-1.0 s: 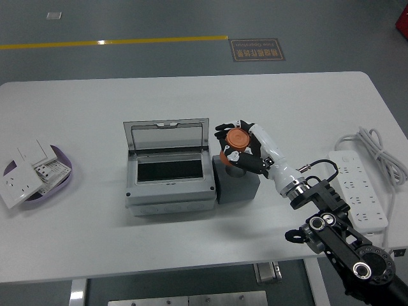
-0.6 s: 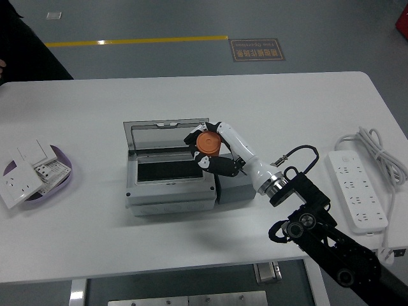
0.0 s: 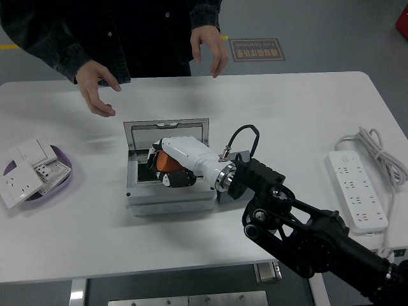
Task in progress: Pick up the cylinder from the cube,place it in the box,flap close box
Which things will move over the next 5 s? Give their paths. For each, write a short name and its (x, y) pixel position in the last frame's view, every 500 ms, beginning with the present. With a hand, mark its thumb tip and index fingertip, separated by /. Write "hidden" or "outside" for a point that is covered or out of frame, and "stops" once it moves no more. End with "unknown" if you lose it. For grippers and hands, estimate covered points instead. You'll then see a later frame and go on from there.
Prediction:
transparent hinged box lid: (168, 136) (168, 136) (168, 137) (168, 136) (168, 136) (168, 136) (168, 139) (168, 153) (170, 164) stops
white and black robot hand: (159, 174)/(150, 158) (169, 175)/(160, 159) (163, 175)/(149, 159) (153, 176)/(146, 160) (147, 156)/(134, 139) (153, 119)/(148, 105) (168, 129)/(165, 118) (156, 157)/(153, 145) (151, 179)/(144, 163) (172, 151)/(166, 136) (218, 133)/(214, 119)
human hand on the left: (119, 89)/(114, 114) (149, 119)/(126, 151) (149, 122)/(126, 151) (146, 122)/(126, 151) (145, 121)/(127, 151) (143, 120)/(127, 150) (143, 120)/(127, 151) (142, 124)/(125, 153) (124, 106)/(102, 136) (61, 52)/(40, 75) outside
human hand on the right: (198, 62)/(212, 73) (195, 119)/(212, 145) (194, 121)/(214, 145) (196, 119)/(214, 145) (195, 120)/(214, 145) (197, 119)/(212, 148) (198, 120)/(214, 148) (200, 125)/(220, 147) (183, 118)/(203, 139) (126, 79)/(131, 90) outside

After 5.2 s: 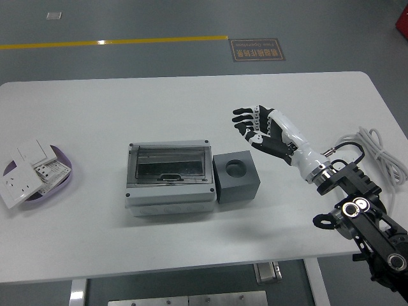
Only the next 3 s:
white and black robot hand: (236, 126)/(233, 112) (236, 129)/(235, 115) (241, 129)/(240, 109) (249, 122)/(249, 102) (250, 121)/(251, 101) (249, 122)/(250, 102) (247, 122)/(247, 103)

